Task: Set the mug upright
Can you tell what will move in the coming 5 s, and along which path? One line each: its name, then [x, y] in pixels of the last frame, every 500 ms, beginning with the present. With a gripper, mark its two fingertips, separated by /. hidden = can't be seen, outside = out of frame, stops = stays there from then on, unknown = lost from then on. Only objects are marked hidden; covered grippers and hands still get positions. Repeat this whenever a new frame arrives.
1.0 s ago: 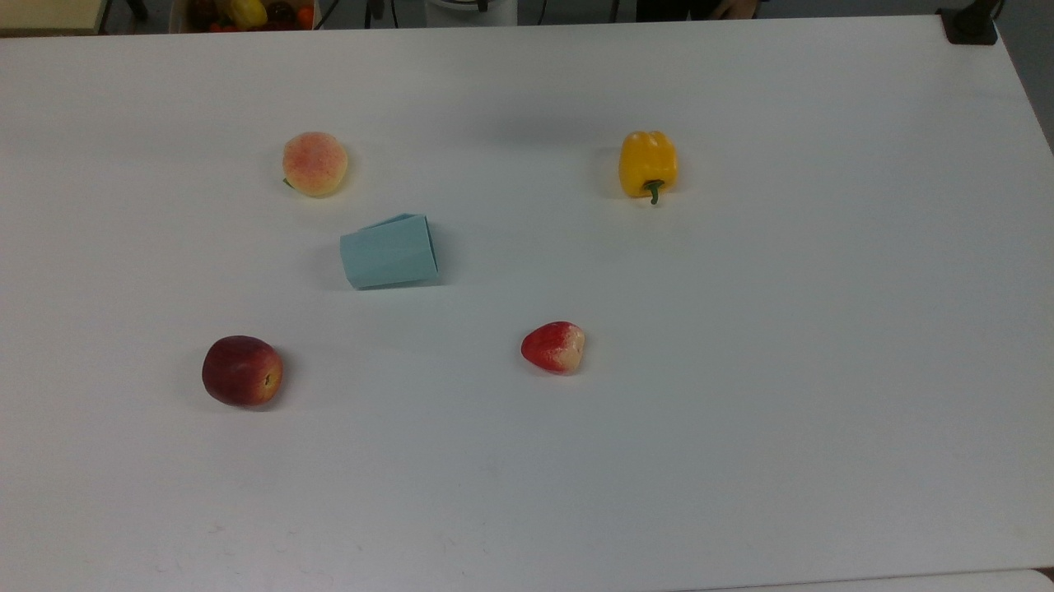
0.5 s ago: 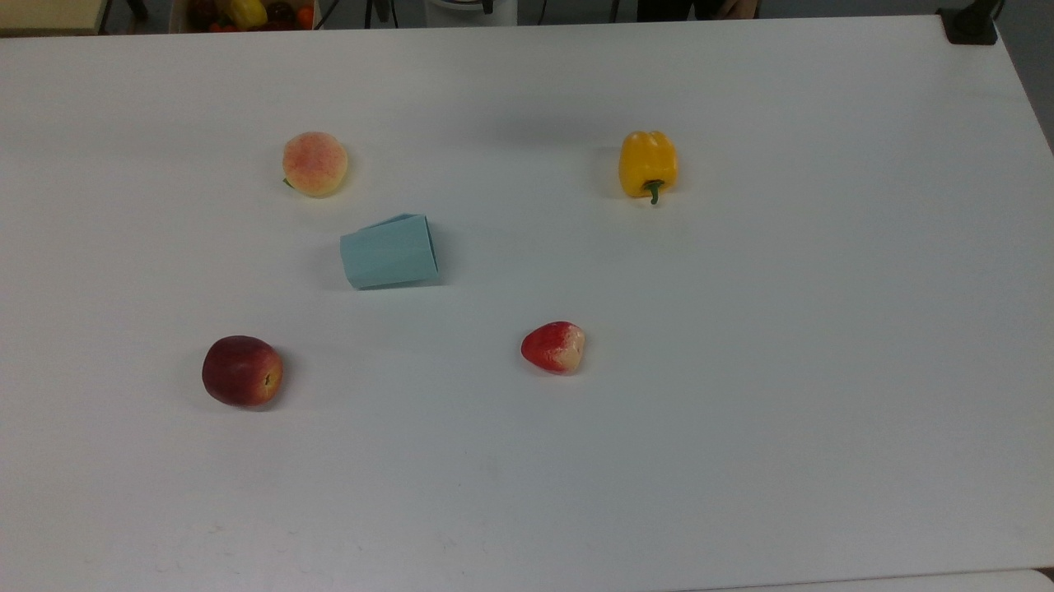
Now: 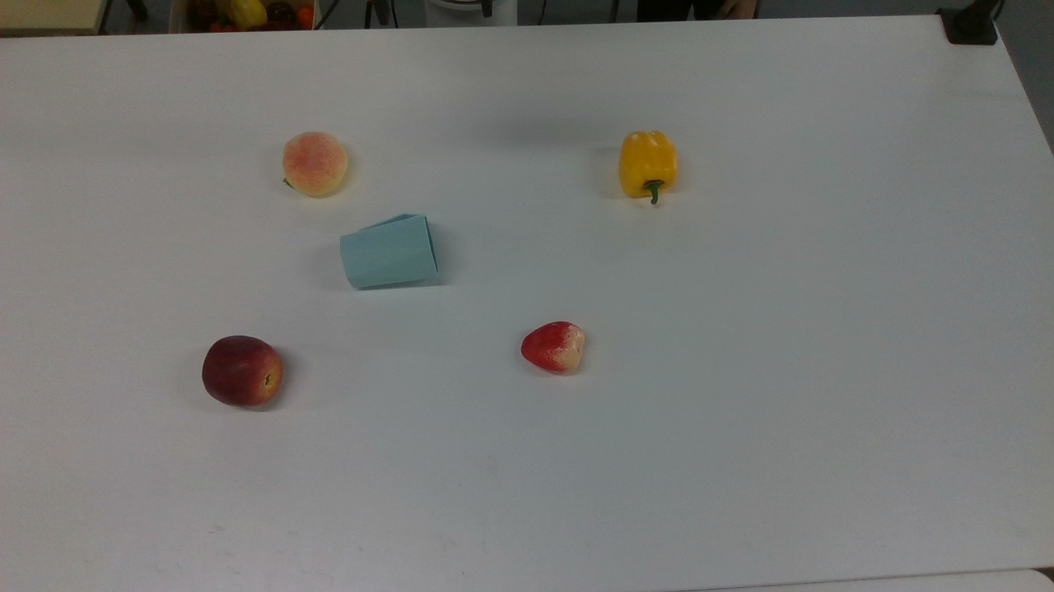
light blue hexagonal mug: [390, 252] [390, 252] [390, 252] [390, 252] [390, 252] [389, 252] [376, 254] [361, 256] [371, 249] [398, 230] [400, 201]
gripper: [388, 20]/[481, 13] [367, 24]/[461, 21] [402, 69]/[487, 91] [427, 150]/[496, 179] [438, 202]/[500, 226] [382, 226]/[442, 252] [335, 230]/[394, 258] [339, 242]/[358, 252] [341, 238]/[346, 241] [373, 221]/[379, 223] [373, 203]/[380, 203]

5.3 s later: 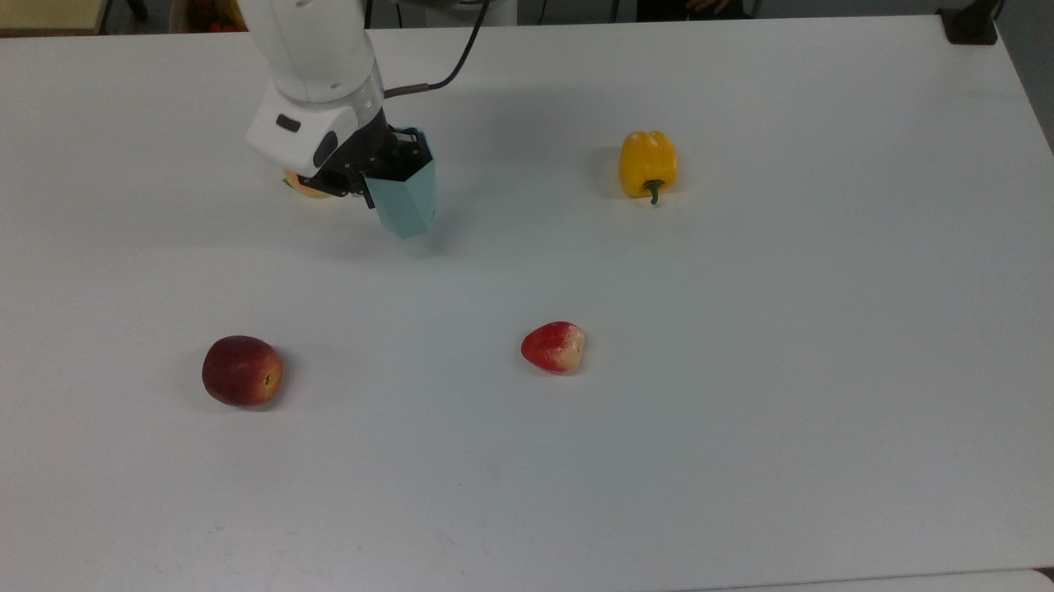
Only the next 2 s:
light blue hexagonal mug: [402, 186] [399, 213] [401, 228] stops
gripper: [372, 203]/[378, 201] [371, 236]/[376, 233] [372, 256]/[389, 247] [343, 258]/[412, 227] [337, 101]/[427, 95]

